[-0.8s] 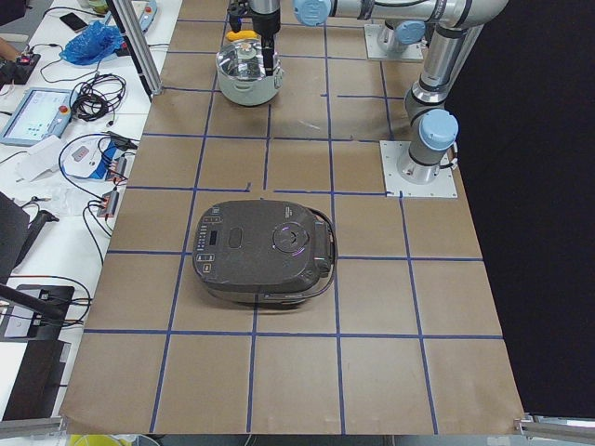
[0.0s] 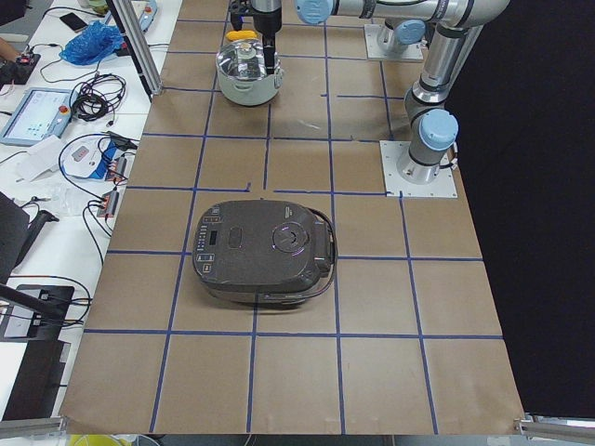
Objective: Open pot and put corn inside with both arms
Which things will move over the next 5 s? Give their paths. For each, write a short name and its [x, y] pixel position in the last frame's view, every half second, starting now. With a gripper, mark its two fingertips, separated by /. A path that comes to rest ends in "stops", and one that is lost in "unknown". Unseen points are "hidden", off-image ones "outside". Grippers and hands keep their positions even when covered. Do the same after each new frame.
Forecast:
glass pot lid: [247, 59] [247, 59] [247, 59] [247, 59] [247, 59] [245, 60] [234, 67] [223, 74] [227, 116] [229, 149] [228, 160]
left gripper: [271, 74]/[270, 66] [261, 62]/[260, 54] [251, 54]/[251, 47] [246, 53]/[246, 46] [246, 55]/[246, 49] [244, 58]/[244, 52] [232, 64]/[232, 58] [220, 70]/[221, 64] [223, 113]/[224, 107] [225, 147]/[226, 140] [223, 155]/[224, 149]

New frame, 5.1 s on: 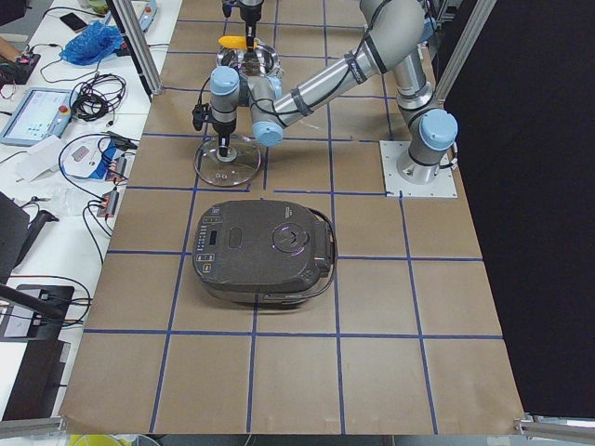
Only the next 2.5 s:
yellow corn cob: [237, 43] hidden hidden [246, 74] stops
left gripper: [223, 156]/[224, 150] [236, 139]/[236, 130] [256, 109]/[256, 100] [271, 86]/[271, 77] [273, 81]/[273, 72] [273, 81]/[273, 72]
right gripper: [250, 51]/[250, 44] [251, 66]/[251, 59] [252, 69]/[252, 63] [253, 67]/[253, 60] outside outside

